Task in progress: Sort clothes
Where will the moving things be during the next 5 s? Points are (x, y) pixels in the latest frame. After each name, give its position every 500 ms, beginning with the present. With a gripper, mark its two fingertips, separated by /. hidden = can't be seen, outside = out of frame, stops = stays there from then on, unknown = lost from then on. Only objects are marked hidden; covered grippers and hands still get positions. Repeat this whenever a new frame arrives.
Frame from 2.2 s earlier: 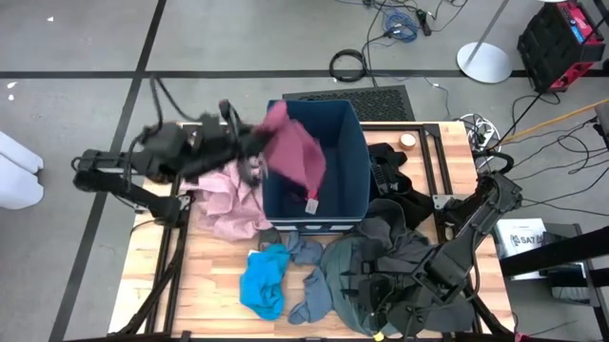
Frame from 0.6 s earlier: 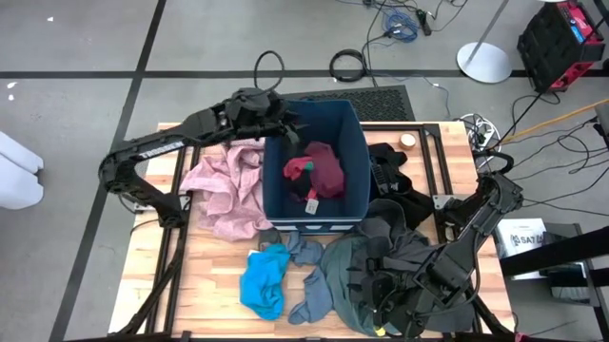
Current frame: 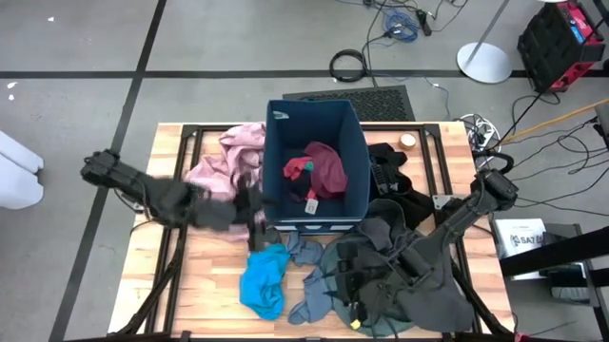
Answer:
blue-gray sock: (312, 298) (312, 298) (312, 298) (311, 298) (308, 294) (305, 281) (304, 270) (304, 264) (302, 260) (296, 262) (294, 199)
robot's left gripper: (282, 203)/(286, 220) (270, 239)/(275, 254) (271, 244)/(277, 259) (271, 244)/(277, 259) (277, 254)/(280, 270) (284, 263)/(286, 280) (303, 254)/(304, 271) (308, 246)/(309, 261) (306, 275)/(306, 276) (296, 264)/(296, 264) (289, 182)/(289, 182)
robot's right gripper: (323, 293)/(321, 280) (321, 293)/(317, 281) (310, 285)/(306, 275) (315, 269)/(315, 268) (308, 276)/(308, 276) (315, 261)/(315, 261) (314, 254)/(314, 254) (309, 249)/(309, 249) (311, 267)/(310, 264) (330, 273)/(331, 258) (332, 277)/(332, 262)

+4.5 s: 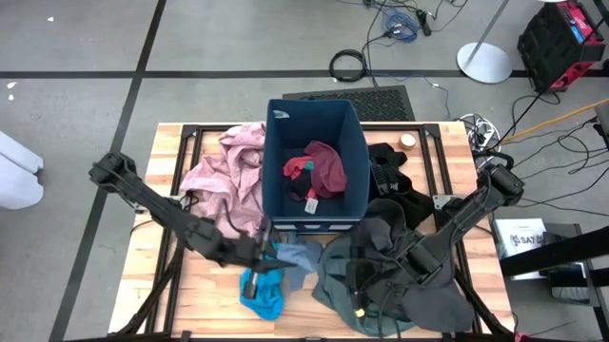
blue-gray sock: (296, 262) (294, 199) (288, 135) (299, 118) (304, 123) (298, 125) (298, 144) (298, 164) (301, 181) stops
robot's left gripper: (296, 264)/(296, 264) (289, 182)/(289, 182) (289, 113)/(289, 113) (302, 100)/(302, 101) (308, 112)/(310, 115) (304, 101)/(309, 113) (293, 115)/(298, 129) (287, 137)/(287, 152) (303, 177)/(300, 194) (290, 249)/(285, 266) (291, 265)/(290, 281)

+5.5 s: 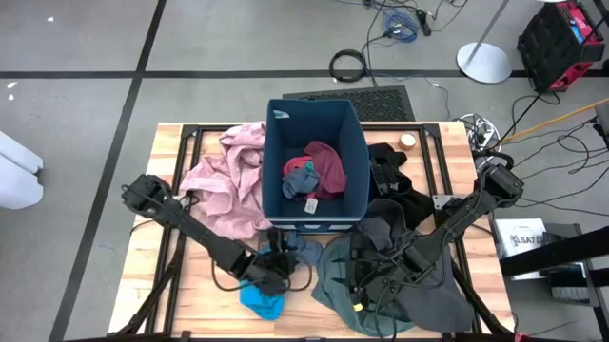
blue-gray sock: (304, 250) (305, 252) (306, 254) (308, 258) (300, 244) (300, 217) (305, 187) (308, 168) (307, 185) stops
robot's left gripper: (298, 248)/(298, 261) (299, 242)/(297, 255) (299, 251)/(296, 258) (308, 264)/(308, 265) (297, 247)/(297, 247) (272, 132)/(273, 132) (316, 115)/(316, 115) (303, 150)/(303, 150) (296, 143)/(302, 152) (269, 177)/(271, 191) (260, 245)/(261, 260)
robot's right gripper: (332, 277)/(332, 262) (332, 277)/(332, 262) (332, 277)/(332, 262) (330, 274)/(331, 259) (330, 274)/(330, 259) (326, 274)/(326, 259) (312, 256)/(312, 241) (314, 261)/(314, 246) (316, 268)/(316, 252) (316, 267)/(316, 251) (313, 256)/(313, 241)

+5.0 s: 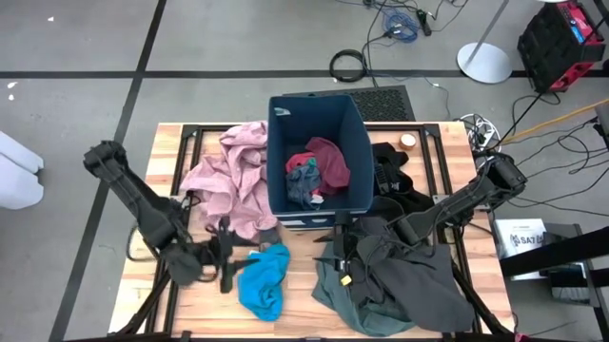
turquoise garment: (264, 281) (264, 281) (264, 281) (264, 282) (251, 276) (229, 265) (227, 267) (230, 271) (231, 274) stops
robot's left gripper: (260, 245)/(261, 260) (257, 234)/(261, 246) (259, 246)/(260, 258) (255, 255)/(255, 267) (258, 264)/(258, 265) (224, 259)/(224, 260) (230, 260)/(230, 260) (214, 276)/(214, 277) (213, 282)/(213, 284) (203, 266)/(202, 280) (241, 261)/(241, 276)

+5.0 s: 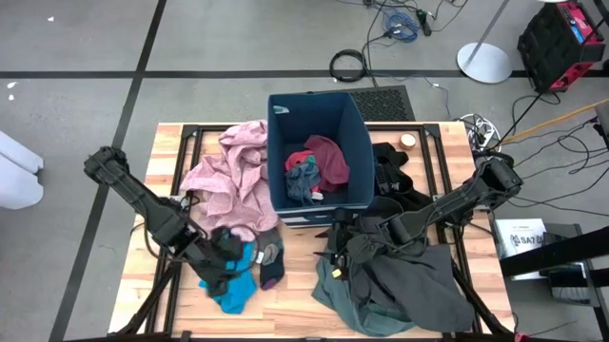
gray ankle sock: (269, 246) (269, 246) (269, 246) (269, 246) (270, 246) (270, 247) (281, 257) (290, 253) (302, 184) (303, 169) (303, 174)
robot's left gripper: (241, 261)/(241, 276) (272, 240)/(275, 254) (266, 236)/(267, 251) (271, 245)/(271, 259) (272, 244)/(272, 258) (275, 246)/(275, 249) (281, 255)/(281, 255) (279, 248)/(279, 248) (294, 172)/(294, 172) (297, 135)/(297, 136) (300, 141)/(302, 150)
robot's right gripper: (314, 250)/(315, 236) (314, 252)/(315, 238) (314, 255)/(315, 241) (315, 265)/(318, 252) (303, 263)/(308, 251) (304, 271)/(308, 258) (304, 273)/(308, 260) (304, 278)/(307, 264) stops

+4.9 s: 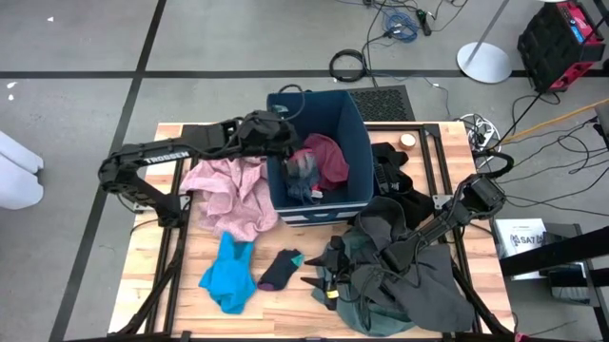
gray ankle sock: (301, 171) (312, 184) stops
black sock with purple toe: (281, 270) (281, 270) (281, 270) (281, 270) (281, 270) (281, 271) (285, 276) (289, 270) (306, 181) (316, 124) (320, 123)
robot's left gripper: (301, 141)/(303, 147) (286, 160)/(287, 174) (262, 243)/(258, 258) (272, 263)/(271, 277) (280, 250)/(280, 262) (283, 253)/(282, 264) (285, 269)/(285, 270) (284, 262)/(284, 263) (297, 178)/(297, 179) (308, 113)/(308, 114) (312, 123)/(315, 127)

